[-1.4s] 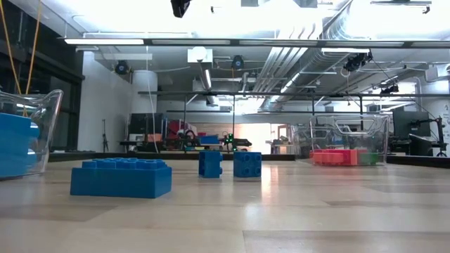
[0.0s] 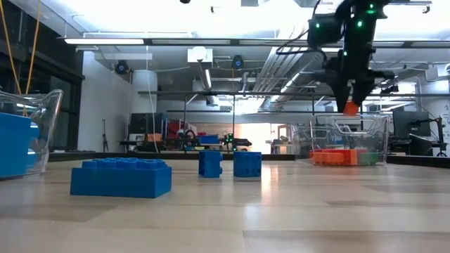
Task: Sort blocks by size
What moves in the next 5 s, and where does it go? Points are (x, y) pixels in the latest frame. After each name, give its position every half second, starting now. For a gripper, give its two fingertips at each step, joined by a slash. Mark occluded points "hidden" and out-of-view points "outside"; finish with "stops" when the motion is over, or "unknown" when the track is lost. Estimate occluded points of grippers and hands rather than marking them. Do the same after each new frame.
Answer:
small orange block: (351, 108) (357, 122) (362, 136) (367, 147) stops
small blue block: (247, 164) (247, 164) (247, 164) (247, 164) (247, 164) (255, 159) (285, 136) (299, 141) (313, 145) (319, 146) (319, 146)
robot's left gripper: outside outside outside outside outside outside outside (228, 47)/(234, 12) (201, 104)/(201, 89) (208, 129)/(222, 117) (195, 162)/(208, 160)
robot's right gripper: (342, 113)/(353, 112) (334, 117)/(352, 118) (303, 65)/(317, 79) (249, 121)/(253, 131) (250, 134)/(239, 132) (247, 167)/(239, 161) (284, 117)/(282, 116) (327, 87)/(337, 89) (318, 89)/(336, 95) (327, 95)/(345, 100) (329, 96)/(347, 100)

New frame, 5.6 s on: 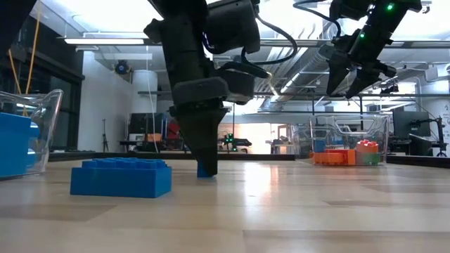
small blue block: (207, 164) hidden hidden hidden (338, 137) (357, 154) (361, 157) stops
small blue block: (122, 169) (122, 169) (122, 169) (122, 169) (122, 169) (122, 169) (122, 169) (122, 169) (122, 169) (122, 169) (140, 169)
large blue block: (128, 174) (128, 174) (128, 174) (128, 174) (128, 174) (128, 174) (128, 174) (128, 174) (128, 174) (128, 174) (140, 175)
robot's left gripper: (208, 172)/(214, 174) (214, 168)/(215, 169) (284, 84)/(289, 79) (321, 86)/(326, 83) (311, 103)/(328, 97) (228, 87)/(242, 72) (148, 106)/(138, 89) (142, 132)/(126, 127) (139, 127)/(138, 127) (126, 148)/(126, 148) (109, 151)/(109, 151)
robot's right gripper: (329, 96)/(347, 100) (325, 94)/(343, 100) outside/(312, 20) (294, 14)/(305, 33) (292, 4)/(301, 24) (295, 11)/(305, 30) (302, 29)/(314, 46) (299, 13)/(309, 37) (324, 20)/(325, 23) (328, 41)/(329, 41) (334, 47)/(334, 47)

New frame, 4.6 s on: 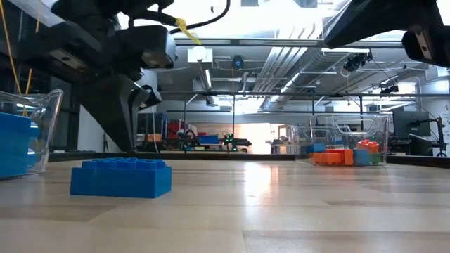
small blue block: (122, 169) (144, 169) (166, 169) (171, 169) (171, 169) (171, 169) (172, 168) (234, 109) (296, 79) (315, 117) (321, 148)
large blue block: (128, 174) (143, 175) (159, 176) stops
robot's left gripper: (130, 148)/(130, 148) (108, 159)/(108, 159) (148, 163)/(148, 163) (169, 128)/(166, 126) (168, 142)/(176, 134) (169, 158)/(183, 154) (172, 172)/(185, 174) (228, 131)/(232, 128) (303, 75)/(308, 71) (308, 93)/(325, 83) (264, 91)/(277, 72)
robot's right gripper: (329, 41)/(329, 41) (334, 47)/(334, 48) (334, 47)/(334, 47) (334, 47)/(334, 47) (334, 53)/(334, 53) (339, 61)/(339, 61) (338, 59)/(338, 59) outside outside outside outside

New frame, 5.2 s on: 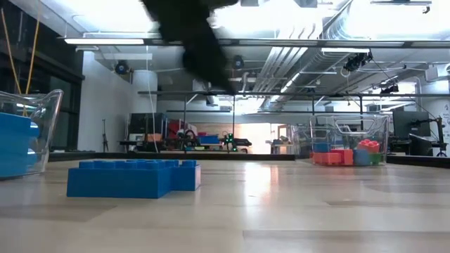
small blue block: (316, 150) (316, 150) (316, 150) (316, 150) (316, 150) (313, 151) (308, 152) stops
large blue block: (162, 176) (162, 176) (162, 176) (184, 152) (256, 89) (315, 84) (351, 128) (366, 145) stops
large blue block: (118, 180) (118, 180) (98, 180) (90, 180) (90, 180) (90, 180) (90, 180) (90, 180) (90, 180) (90, 180) (187, 136)
robot's left gripper: (249, 87)/(253, 56) (207, 151)/(203, 143) (198, 173)/(191, 175) (197, 182)/(194, 185) (299, 54)/(304, 48) (318, 73)/(323, 66) (324, 74)/(342, 54) (279, 61)/(292, 19) (137, 128)/(93, 117) (109, 187)/(61, 199) (167, 151)/(165, 150)

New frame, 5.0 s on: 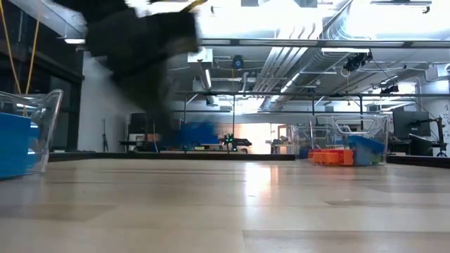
large blue block: (187, 136) (280, 70) (319, 97) (320, 145) stops
robot's left gripper: (167, 151)/(165, 150) (283, 76)/(287, 70) (324, 102)/(331, 96) (298, 91)/(308, 72) (220, 32)/(227, 9) (154, 43)/(154, 17) (139, 46)/(136, 18) (135, 66)/(133, 39) (135, 75)/(133, 49) (134, 74)/(132, 48) (127, 55)/(121, 27)
robot's right gripper: outside outside outside outside outside outside outside outside outside (321, 13)/(321, 13) (326, 32)/(326, 32)

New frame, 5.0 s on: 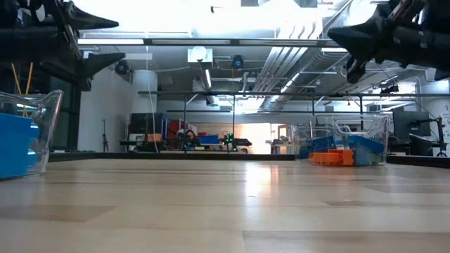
robot's left gripper: (127, 55)/(121, 27) (122, 60)/(116, 32) (120, 74)/(116, 48) (120, 74)/(116, 48) (121, 65)/(114, 49) (115, 60)/(96, 49) stops
robot's right gripper: (326, 32)/(326, 32) (326, 68)/(326, 68) (335, 104)/(335, 104) (339, 113)/(339, 113) (339, 113)/(339, 113) (339, 113)/(339, 113) (339, 113)/(339, 114) (340, 114)/(340, 114) (360, 70)/(360, 71) stops

